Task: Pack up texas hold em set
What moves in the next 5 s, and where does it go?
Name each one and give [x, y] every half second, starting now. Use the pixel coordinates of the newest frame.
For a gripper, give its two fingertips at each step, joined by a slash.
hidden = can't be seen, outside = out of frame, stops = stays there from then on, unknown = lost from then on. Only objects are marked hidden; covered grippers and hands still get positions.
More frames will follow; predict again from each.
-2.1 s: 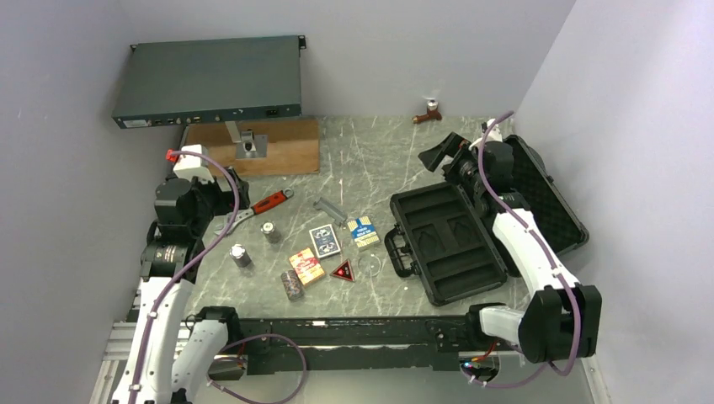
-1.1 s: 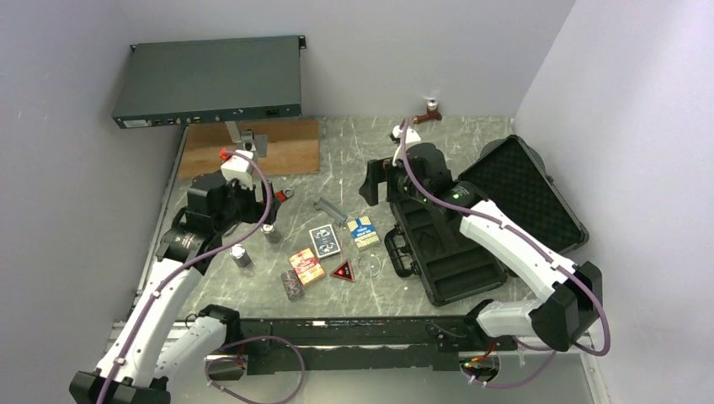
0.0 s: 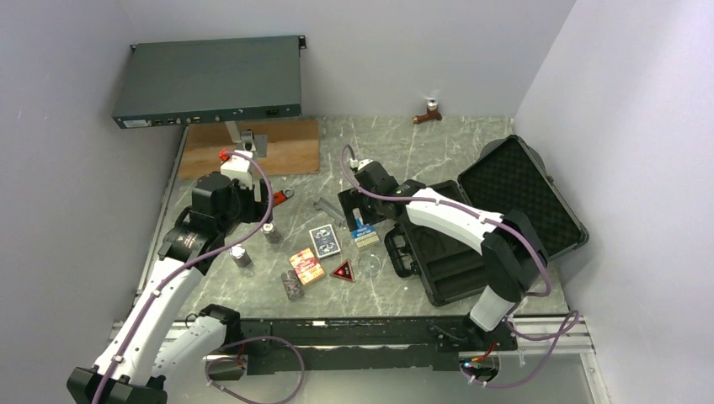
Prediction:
blue and cream card box: [363, 232] [363, 232] [363, 232] [363, 232] [363, 232] [363, 232] [363, 232] [363, 228] [365, 218] hidden hidden
robot's right gripper: [349, 225]/[377, 214] [349, 228]/[377, 217] [349, 233]/[377, 221] [351, 244]/[379, 231] [348, 236]/[376, 222] [350, 232]/[376, 218] [350, 235]/[374, 224] [353, 235]/[371, 228] [352, 223]/[371, 215] [379, 226]/[399, 218] [411, 235]/[431, 225]

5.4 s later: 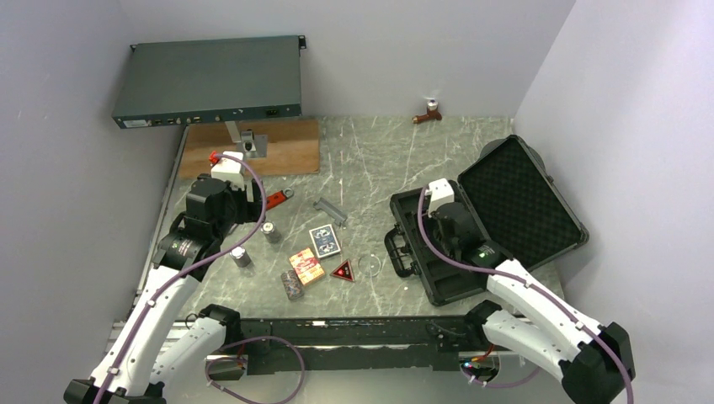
robot's right gripper: [419, 225]/[440, 218] [415, 230]/[435, 223] [417, 233]/[436, 226] [415, 235]/[445, 225] [412, 208]/[442, 203] [414, 200]/[414, 200] [420, 212]/[420, 212] [421, 220]/[421, 220] [417, 218]/[425, 219] [426, 220]/[427, 220] [423, 225]/[423, 225]

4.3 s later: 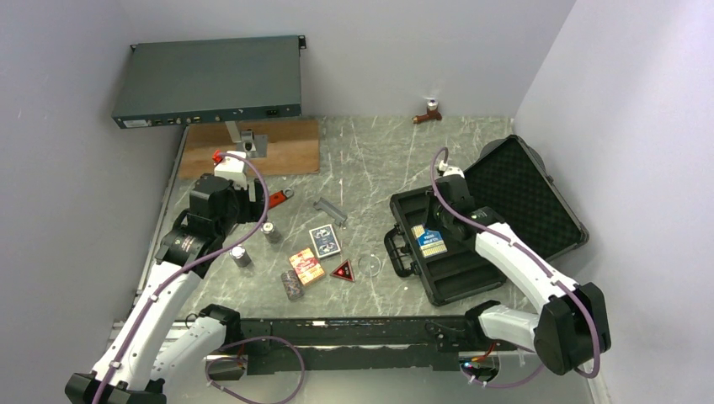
black poker case: [489, 221] [489, 221] [489, 221] [489, 221] [489, 221] [478, 214] [460, 203] [445, 193] stops
blue and cream card box: [428, 239] [428, 239] [428, 239] [428, 239] [428, 239] [420, 232] [406, 222] [394, 213] [394, 213] [394, 213] hidden
robot's right gripper: [425, 219]/[428, 219] [424, 225]/[424, 225] [413, 221]/[431, 223] [400, 205]/[421, 204] [387, 205]/[409, 201] [391, 208]/[394, 207] [375, 197]/[379, 196] [358, 187]/[361, 186] [344, 179]/[364, 174] [335, 163]/[363, 156] [335, 183]/[363, 177]

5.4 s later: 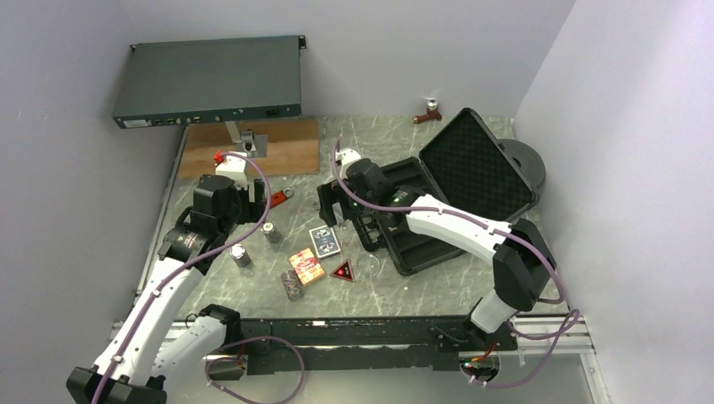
navy patterned card deck: [325, 241] [325, 241] [325, 241] [325, 241] [325, 241] [327, 241] [328, 238] [334, 225] [368, 214] [387, 202] [406, 190]
robot's right gripper: [320, 215]/[347, 201] [320, 236]/[346, 223] [319, 240]/[346, 230] [316, 243]/[343, 232] [313, 246]/[339, 235] [317, 248]/[339, 237] [320, 249]/[339, 238] [324, 226]/[343, 212] [365, 214]/[383, 199] [382, 199]/[400, 186] [394, 194]/[411, 183]

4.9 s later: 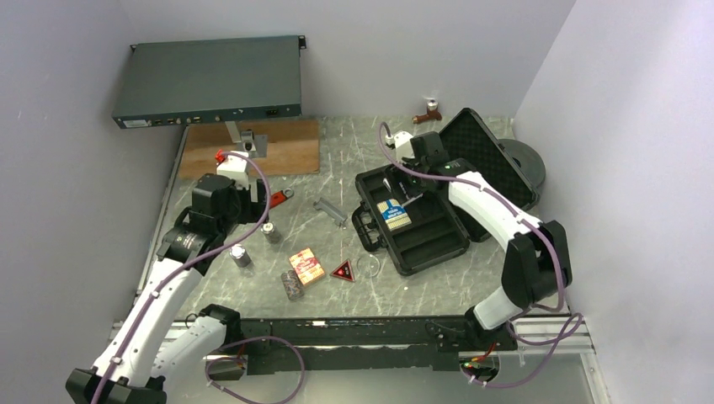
navy patterned card deck: [405, 190] [413, 191] [419, 195] [424, 197] [430, 200] stops
robot's right gripper: [394, 195]/[411, 183] [403, 195]/[420, 186] [411, 200]/[428, 191] [417, 201]/[436, 194] [418, 207]/[444, 195] [411, 188]/[440, 179] [427, 169]/[456, 177] [434, 176]/[443, 181] [435, 181]/[442, 185] [427, 185]/[434, 188] [427, 187]/[435, 191]

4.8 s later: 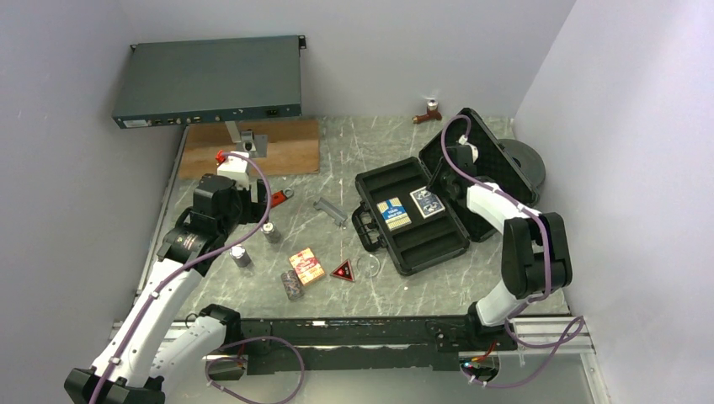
robot's left gripper: [232, 197]/[266, 201] [232, 197]/[266, 201] [232, 197]/[266, 201] [232, 197]/[266, 201] [233, 197]/[266, 201] [233, 197]/[266, 201] [233, 198]/[267, 202] [236, 200]/[268, 204] [252, 216]/[280, 221] [252, 231]/[274, 234] [261, 229]/[278, 230]
robot's right gripper: [427, 187]/[434, 190] [428, 189]/[438, 193] [439, 197]/[446, 199] [440, 200]/[441, 200] [439, 202]/[440, 202] [431, 198]/[435, 199] [419, 200]/[426, 201] [417, 198]/[429, 199] [416, 177]/[434, 179] [414, 184]/[433, 186] [411, 184]/[431, 185]

